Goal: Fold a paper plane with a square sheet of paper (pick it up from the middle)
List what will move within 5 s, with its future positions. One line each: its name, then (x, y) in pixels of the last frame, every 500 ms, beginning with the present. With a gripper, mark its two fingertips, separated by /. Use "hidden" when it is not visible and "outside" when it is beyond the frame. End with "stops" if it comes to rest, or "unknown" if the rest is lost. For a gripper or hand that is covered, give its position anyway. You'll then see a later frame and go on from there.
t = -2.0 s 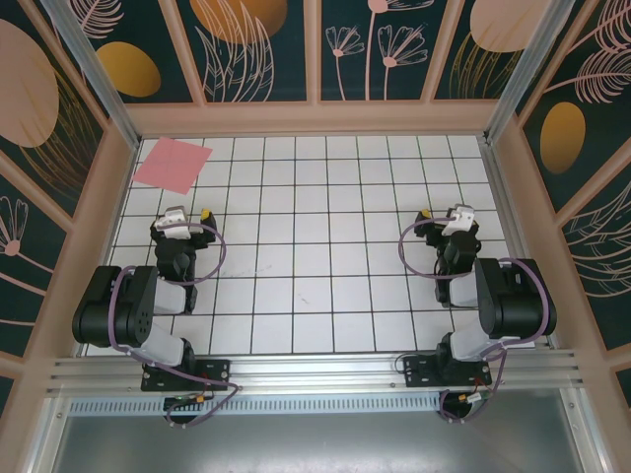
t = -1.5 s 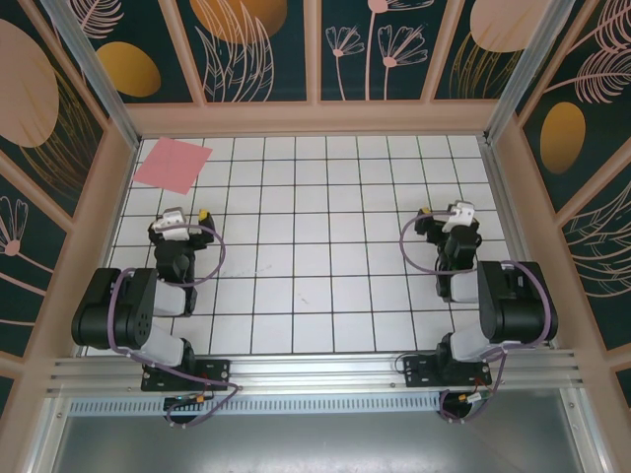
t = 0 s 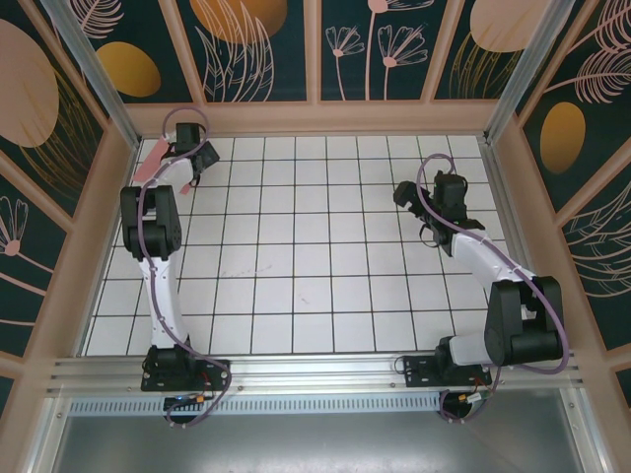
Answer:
pink square paper sheet: (173, 166) (194, 179) (216, 193) (247, 210) (306, 234) (314, 241) (319, 246) (325, 251) stops
robot's left gripper: (181, 170)/(205, 155) (187, 182)/(209, 167) (203, 212)/(225, 197) (252, 233)/(276, 222) (303, 259)/(328, 251) (297, 244)/(322, 235) (257, 247)/(281, 234) (253, 247)/(279, 232) (261, 247)/(288, 231) (249, 253)/(275, 236) (249, 253)/(275, 236)
robot's right gripper: (402, 190)/(430, 206) (403, 193)/(430, 209) (405, 198)/(433, 214) (407, 204)/(435, 220) (407, 208)/(435, 223) (365, 217)/(390, 224) (311, 221)/(328, 221) (332, 239)/(351, 240) (324, 240)/(357, 242) (315, 247)/(348, 248) (320, 247)/(346, 248)

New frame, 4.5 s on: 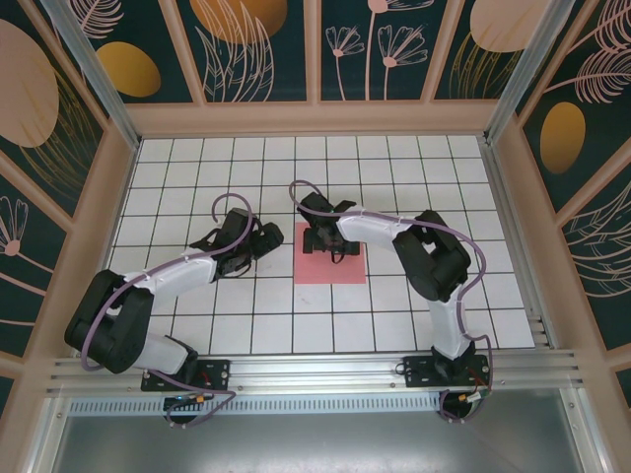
pink square paper sheet: (329, 252) (330, 251) (317, 253) (320, 247) (323, 251) (326, 255) (328, 259) (329, 259) (328, 259) (335, 259) (339, 258)
robot's left gripper: (249, 253)/(275, 236) (249, 253)/(275, 236) (249, 253)/(275, 236) (269, 239)/(284, 229) (305, 244)/(310, 241) (315, 245)/(318, 243) (317, 249)/(319, 248) (317, 250)/(319, 248) (317, 249)/(320, 248) (314, 238)/(321, 233) (310, 240)/(319, 234)
robot's right gripper: (315, 247)/(348, 248) (320, 247)/(346, 248) (315, 244)/(322, 245) (319, 239)/(324, 240) (329, 249)/(333, 251) (331, 250)/(336, 252) (329, 252)/(339, 256) (332, 252)/(350, 256) (326, 257)/(343, 256) (338, 258)/(347, 259) (344, 257)/(350, 258)

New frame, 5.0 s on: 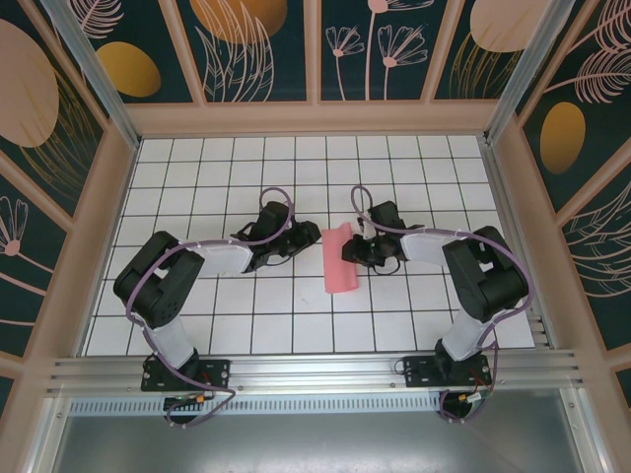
robot's left gripper: (310, 240)/(319, 234) (311, 237)/(319, 232) (315, 240)/(323, 235) (324, 244)/(330, 241) (324, 244)/(330, 241) (330, 245)/(334, 243) (332, 249)/(335, 247) (331, 251)/(335, 249) stops
robot's right gripper: (344, 257)/(350, 258) (346, 255)/(352, 257) (347, 255)/(352, 257) (348, 255)/(353, 257) (347, 254)/(353, 258) (346, 255)/(353, 259) (346, 255)/(353, 259) (347, 256)/(353, 259) (347, 256)/(353, 259) (342, 251)/(353, 256) (347, 238)/(357, 242)

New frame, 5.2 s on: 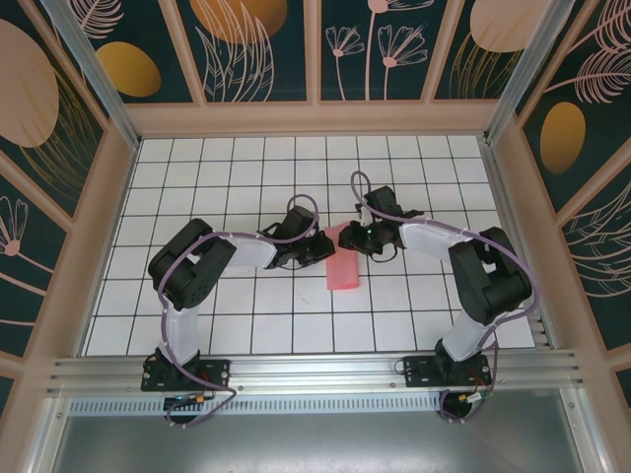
robot's left gripper: (330, 252)/(332, 252) (331, 252)/(333, 251) (331, 252)/(333, 251) (330, 253)/(332, 251) (328, 253)/(331, 252) (328, 253)/(330, 252) (327, 252)/(332, 250) (323, 241)/(329, 238) (325, 243)/(330, 240) (329, 248)/(333, 246) (332, 249)/(336, 247)
robot's right gripper: (341, 244)/(349, 246) (344, 250)/(351, 252) (345, 250)/(352, 252) (344, 251)/(352, 252) (352, 242)/(365, 245) (351, 249)/(360, 251) stops

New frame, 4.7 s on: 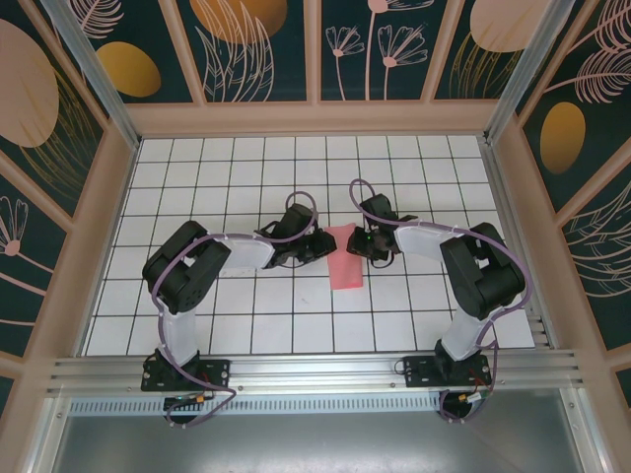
robot's right gripper: (353, 249)/(362, 252) (353, 249)/(362, 252) (353, 250)/(362, 252) (353, 250)/(362, 252) (349, 249)/(362, 252) (353, 258)/(366, 260) (356, 260)/(366, 261) (357, 260)/(366, 261) (350, 250)/(360, 251) (347, 270)/(352, 271) (351, 276)/(357, 277)

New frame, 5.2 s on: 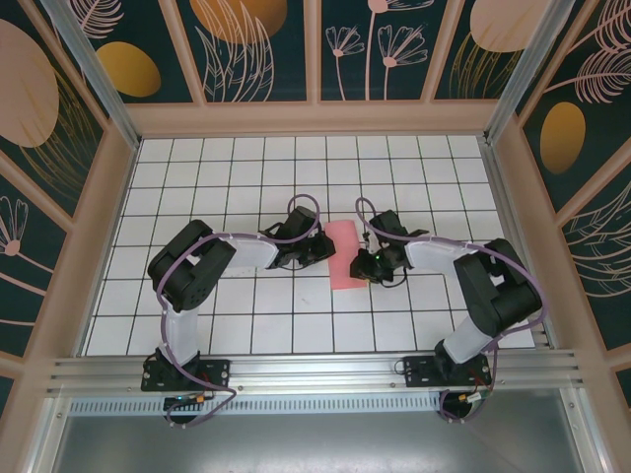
robot's left gripper: (329, 253)/(332, 251) (329, 252)/(332, 251) (325, 253)/(328, 251) (352, 245)/(355, 243) (344, 252)/(347, 251) (343, 252)/(346, 251) (343, 252)/(346, 251) (343, 252)/(346, 251) (343, 252)/(346, 251) (342, 237)/(346, 235) (341, 237)/(345, 235)
robot's right gripper: (353, 276)/(358, 277) (361, 279)/(366, 282) (361, 279)/(366, 282) (361, 279)/(366, 282) (361, 279)/(366, 282) (360, 271)/(368, 275) (369, 238)/(382, 243) (363, 243)/(376, 246) (362, 250)/(371, 252) stops

